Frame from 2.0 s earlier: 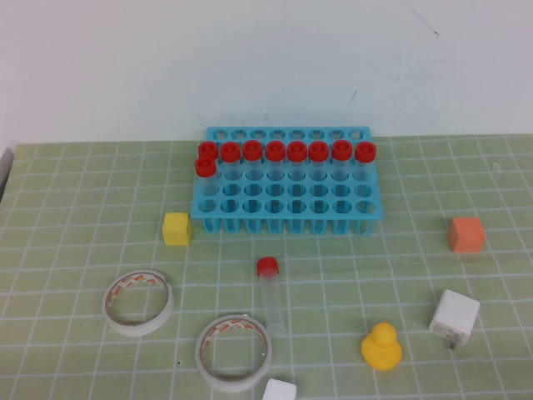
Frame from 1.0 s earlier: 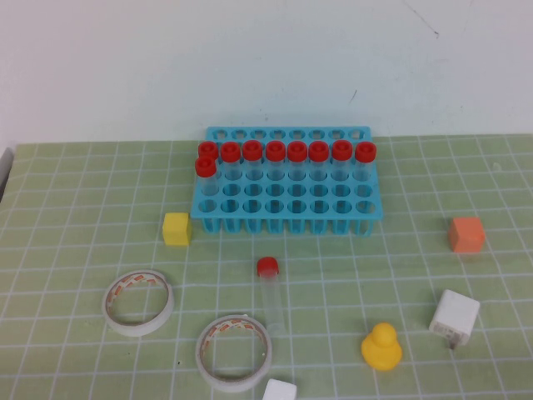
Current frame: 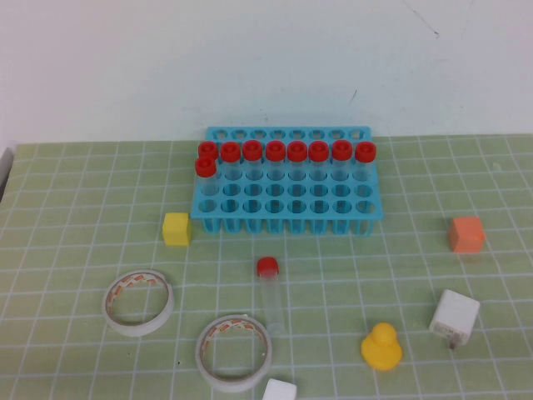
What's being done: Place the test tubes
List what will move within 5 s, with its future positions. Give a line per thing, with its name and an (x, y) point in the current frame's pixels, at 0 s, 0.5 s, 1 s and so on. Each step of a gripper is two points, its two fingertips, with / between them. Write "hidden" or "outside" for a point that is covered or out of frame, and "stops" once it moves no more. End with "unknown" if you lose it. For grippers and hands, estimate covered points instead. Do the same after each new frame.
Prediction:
clear test tube with red cap: (272, 297) (272, 297) (272, 297) (272, 297) (272, 297) (272, 297) (272, 297) (272, 297) (273, 296) (280, 295) (279, 272)
right gripper: outside outside outside outside outside outside (375, 253)/(391, 233) (311, 278)/(336, 260) (263, 300)/(292, 284) (278, 308)/(296, 296) (281, 290)/(295, 280)

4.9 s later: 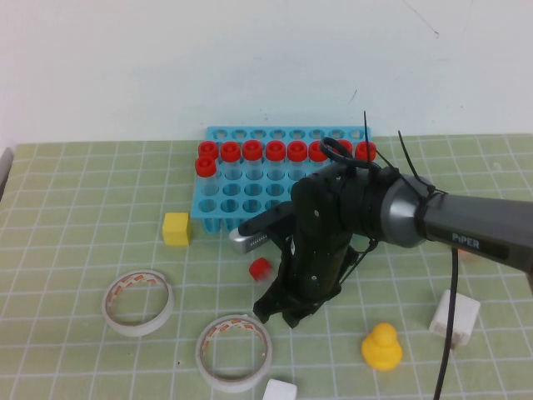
clear test tube with red cap: (282, 293) (266, 185) (294, 199) (284, 193) (274, 186) (265, 186) (262, 212) (259, 238) (255, 243) (251, 245) (247, 236)
left gripper: outside outside outside outside outside (141, 233)/(158, 243) (179, 213)/(204, 224) (217, 192)/(249, 206) (222, 203)/(262, 217) (226, 210)/(271, 225) (224, 199)/(267, 215)
right gripper: (284, 310)/(298, 300) (272, 210)/(284, 202) (296, 239)/(318, 223) (283, 234)/(307, 216) (271, 230)/(295, 209) (261, 231)/(285, 208) (260, 259)/(282, 232) (259, 286)/(280, 256) (255, 291)/(276, 261) (258, 294)/(282, 260) (292, 283)/(326, 230)

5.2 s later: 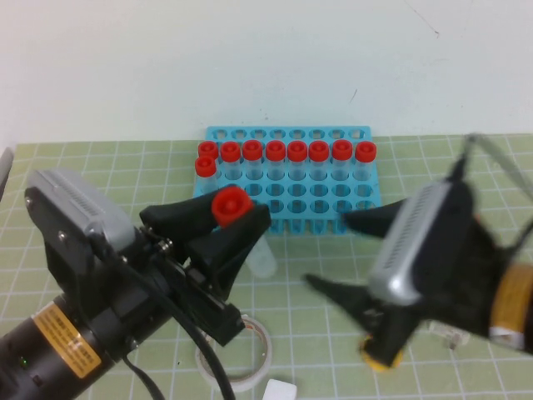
clear test tube with red cap: (246, 233) (263, 174) (265, 151) (232, 153) (228, 156) (230, 159) (231, 162) (229, 164) (230, 173) (230, 185) (230, 185)
left gripper: (223, 194)/(266, 212) (244, 136)/(285, 153) (256, 116)/(288, 131) (221, 129)/(249, 132) (217, 134)/(243, 135) (217, 137)/(244, 138) (219, 139)/(246, 141) (217, 141)/(244, 143) (215, 146)/(245, 147) (197, 116)/(239, 116) (169, 52)/(212, 55)
right gripper: (306, 278)/(344, 218) (466, 233)/(488, 197) outside outside outside outside outside outside outside outside outside

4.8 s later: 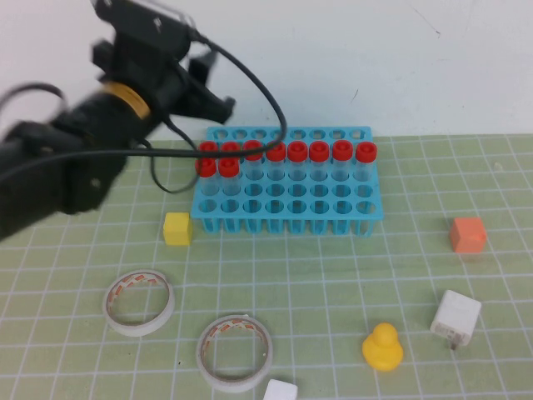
left gripper: (169, 52)/(212, 55) outside outside outside outside outside outside outside outside (0, 371)/(6, 373) outside

